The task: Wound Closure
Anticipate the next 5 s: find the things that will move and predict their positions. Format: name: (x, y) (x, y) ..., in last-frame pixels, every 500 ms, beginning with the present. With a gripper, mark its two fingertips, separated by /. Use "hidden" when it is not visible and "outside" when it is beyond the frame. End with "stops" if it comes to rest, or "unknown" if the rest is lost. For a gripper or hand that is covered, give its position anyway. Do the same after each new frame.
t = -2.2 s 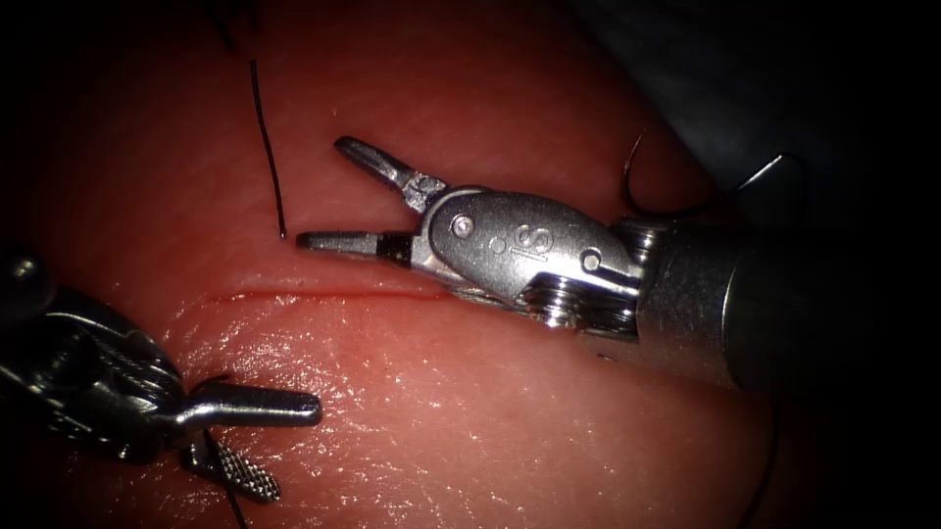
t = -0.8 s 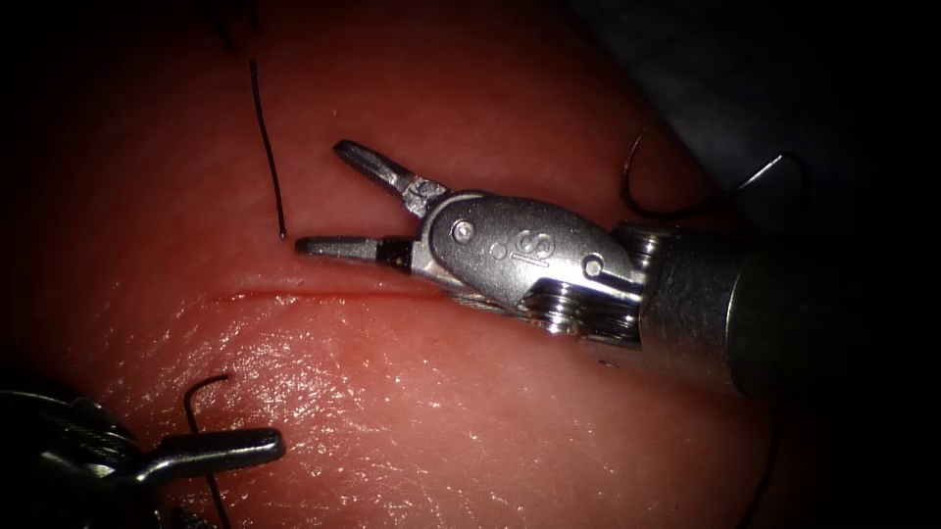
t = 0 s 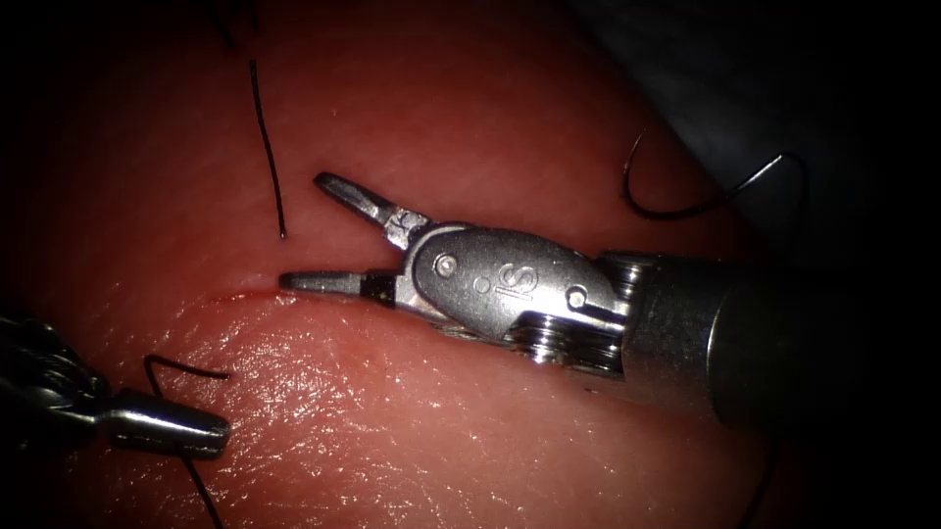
black suture thread: (206, 372) (202, 372) (197, 372) (196, 371) (196, 369) (204, 362) (218, 351) (240, 331) (246, 323) (243, 323) (232, 313)
left gripper: (229, 428)/(222, 448) (210, 425)/(203, 446) (196, 432)/(188, 454) (193, 435)/(186, 457) (193, 432)/(187, 454) (194, 383)/(175, 483) (210, 377)/(177, 506) (251, 433)/(201, 522) (273, 483)/(221, 527) (282, 527)/(240, 527) (270, 516)/(257, 521)
right gripper: (318, 179)/(281, 281) (236, 256)/(225, 366) (156, 309)/(173, 418) (115, 336)/(138, 410) (94, 363)/(106, 385) (129, 342)/(136, 365) (169, 309)/(173, 331) (217, 257)/(218, 277) (238, 237)/(238, 256) (240, 238)/(240, 257) (246, 232)/(243, 271)

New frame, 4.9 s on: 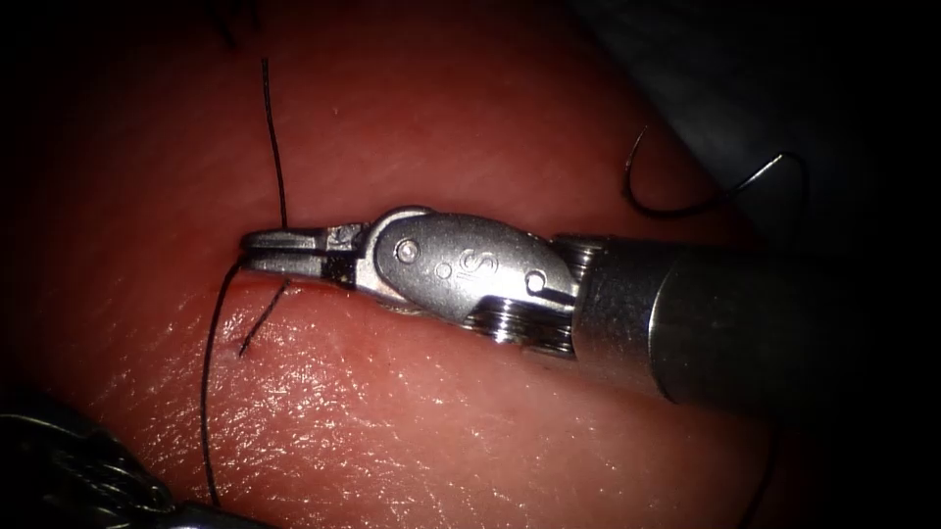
black suture thread: (235, 320) (221, 282) (226, 278) (232, 286) (231, 294) (250, 291) (276, 277) (286, 270) (290, 268) (271, 280) (241, 293)
left gripper: (282, 527)/(268, 527) (221, 466)/(216, 489) (278, 429)/(270, 455) (324, 411)/(313, 439) (326, 402)/(315, 434) (319, 364)/(294, 472) (358, 359)/(319, 515) (414, 397)/(371, 527) (455, 439)/(419, 527) (383, 491)/(365, 527) (272, 527)/(260, 527)
right gripper: (243, 241)/(243, 262) (262, 194)/(246, 309) (272, 194)/(257, 318) (209, 205)/(213, 341) (147, 226)/(152, 329) (186, 250)/(188, 280) (236, 189)/(237, 214) (252, 154)/(252, 177) (255, 146)/(255, 169) (257, 176)/(257, 198) (256, 229)/(256, 251)

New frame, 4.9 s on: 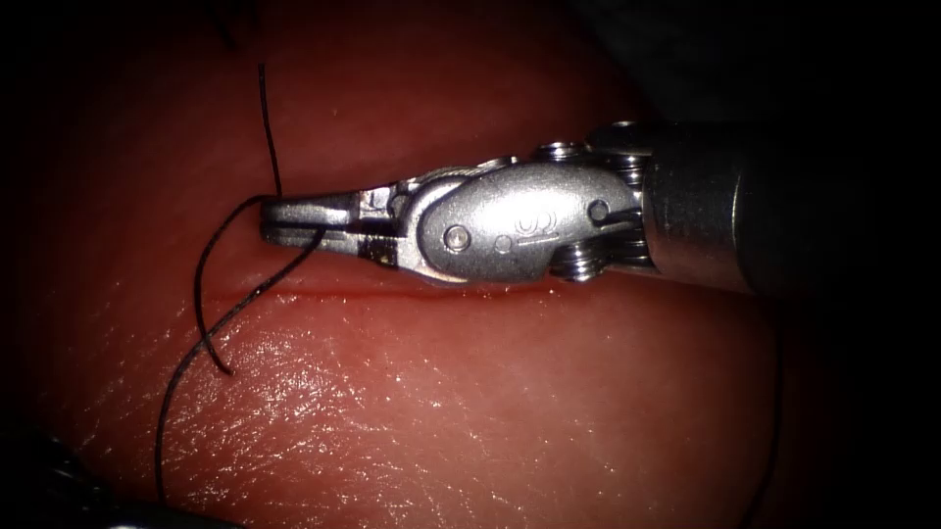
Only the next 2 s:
black suture thread: (247, 294) (218, 291) (218, 270) (214, 244) (210, 218)
left gripper: (272, 527)/(260, 527) outside outside outside (32, 395)/(29, 420)
right gripper: (262, 212)/(262, 234) (231, 298)/(231, 322) (287, 238)/(287, 361) (329, 232)/(323, 356) (372, 226)/(360, 351)

